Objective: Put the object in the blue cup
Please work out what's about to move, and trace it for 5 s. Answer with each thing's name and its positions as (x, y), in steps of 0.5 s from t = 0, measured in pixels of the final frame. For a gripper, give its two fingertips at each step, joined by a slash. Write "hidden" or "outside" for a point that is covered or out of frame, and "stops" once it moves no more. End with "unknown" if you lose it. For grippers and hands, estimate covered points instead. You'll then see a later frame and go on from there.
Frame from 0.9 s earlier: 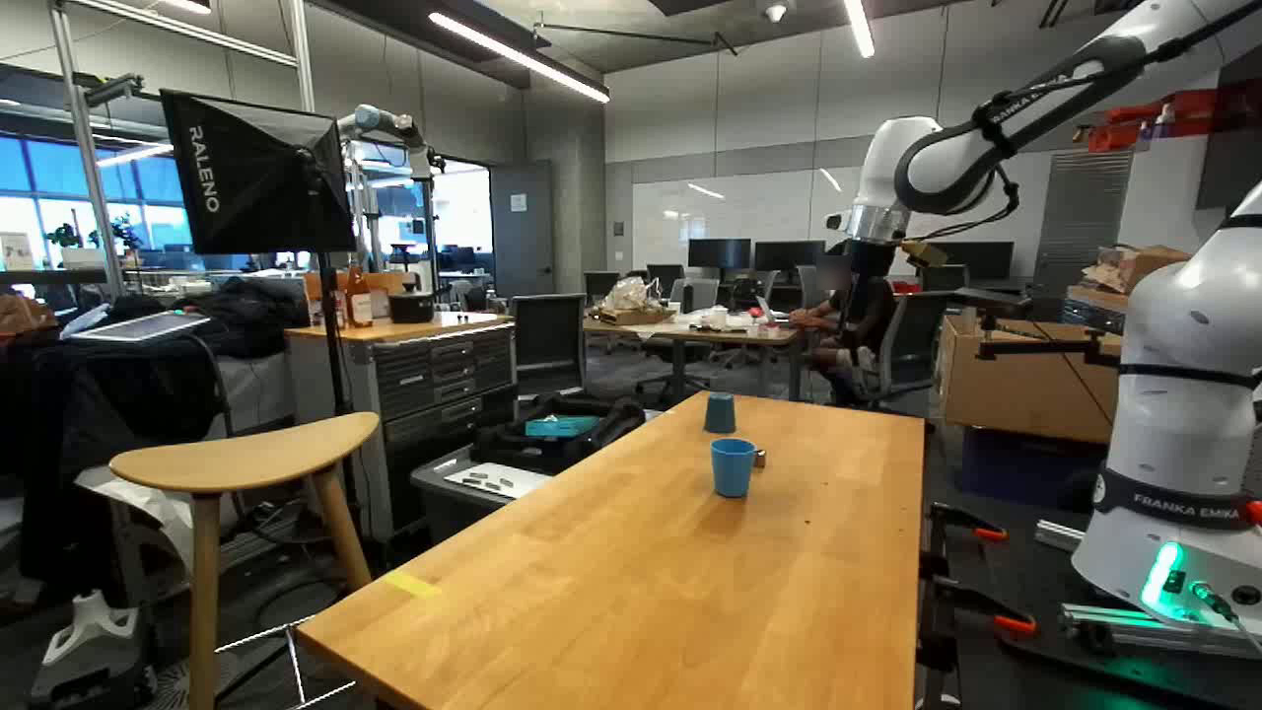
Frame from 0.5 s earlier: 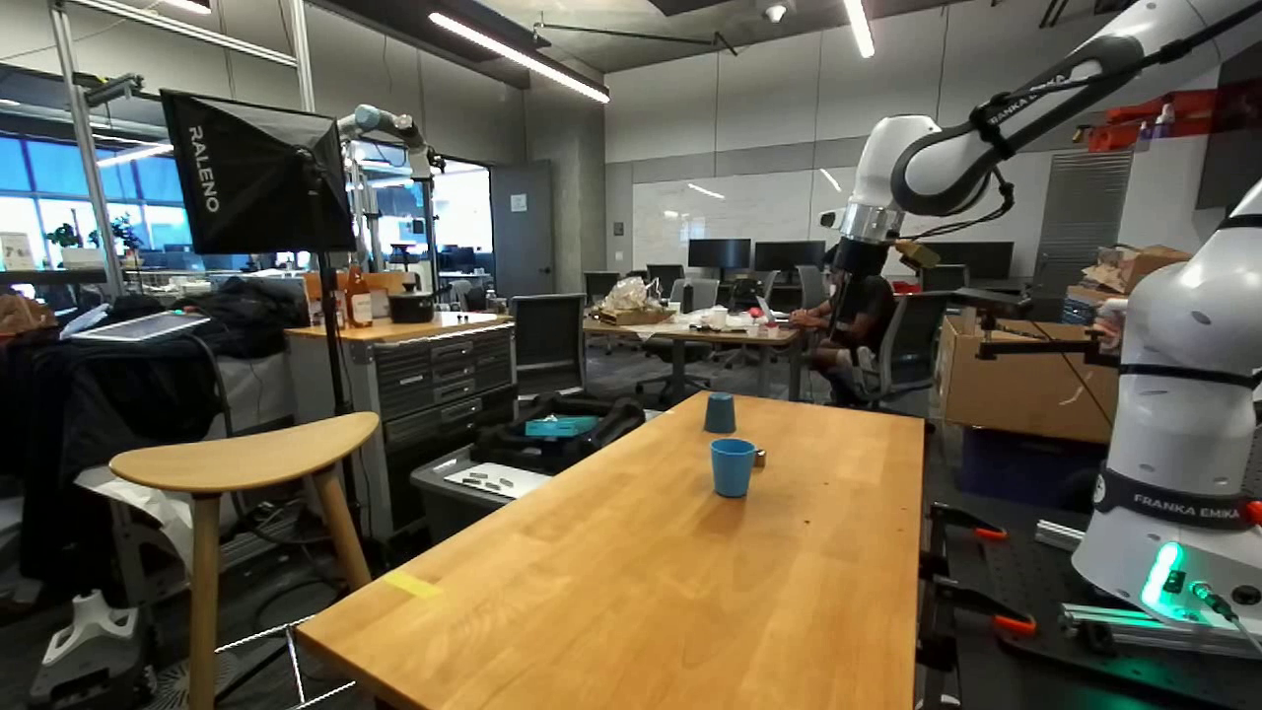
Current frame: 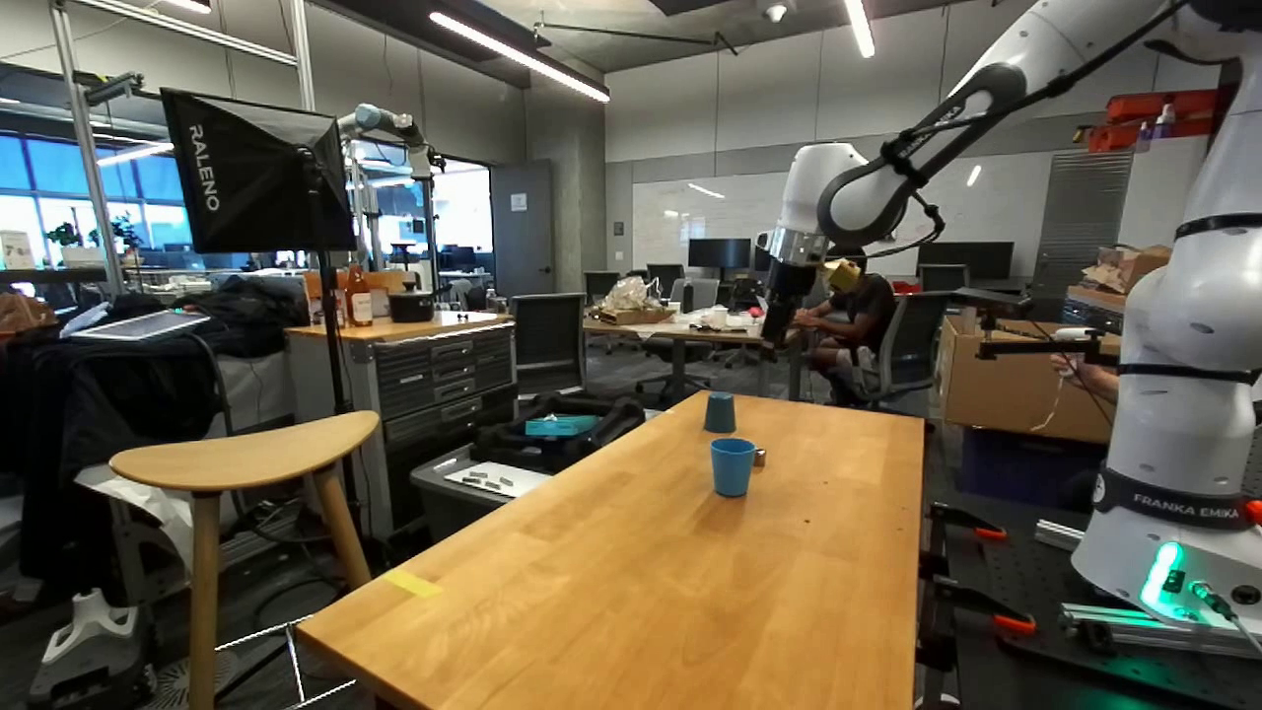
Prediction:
small metal cylinder: (759, 458) (759, 458) (759, 458) (759, 458) (759, 458) (731, 428) (702, 398) (718, 426) (728, 444) hidden hidden
gripper: (776, 345)/(766, 360) (759, 387)/(741, 402) (755, 422)/(735, 438) (763, 445)/(743, 462) (759, 462)/(749, 470) (747, 447)/(738, 451) (707, 402)/(698, 404) (722, 427)/(712, 429) (735, 444)/(724, 447) (730, 434)/(716, 438) (705, 370)/(696, 373)

